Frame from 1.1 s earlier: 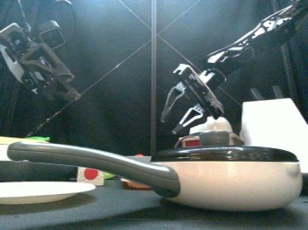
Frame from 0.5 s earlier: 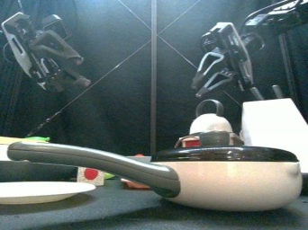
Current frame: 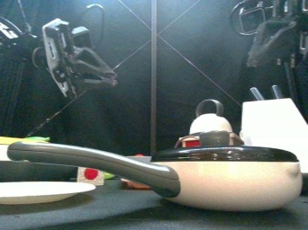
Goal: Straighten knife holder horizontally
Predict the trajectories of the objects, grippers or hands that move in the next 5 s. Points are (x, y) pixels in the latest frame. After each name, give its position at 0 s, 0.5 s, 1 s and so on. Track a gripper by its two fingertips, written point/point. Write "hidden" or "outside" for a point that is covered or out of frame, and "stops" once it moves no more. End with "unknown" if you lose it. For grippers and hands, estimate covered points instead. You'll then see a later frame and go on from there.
white knife holder: (275, 135) (275, 135) (275, 135) (275, 135) (275, 135) (275, 135) (275, 135) (272, 138) (270, 141) stops
left gripper: (116, 76)/(116, 84) (166, 89)/(165, 96) (214, 102)/(212, 108) (231, 121)/(229, 126) (238, 120)/(236, 126) (258, 114)/(254, 121) (263, 129)/(259, 135) (248, 136)/(244, 142) (233, 144)/(229, 148) (221, 146)/(217, 150) (211, 118)/(207, 122)
right gripper: (249, 65)/(255, 66) outside outside (302, 126)/(306, 129) (303, 128)/(306, 131) (303, 128)/(306, 131) (302, 127)/(306, 130) (302, 128)/(306, 131) (302, 129)/(306, 133) (302, 130)/(306, 133) outside

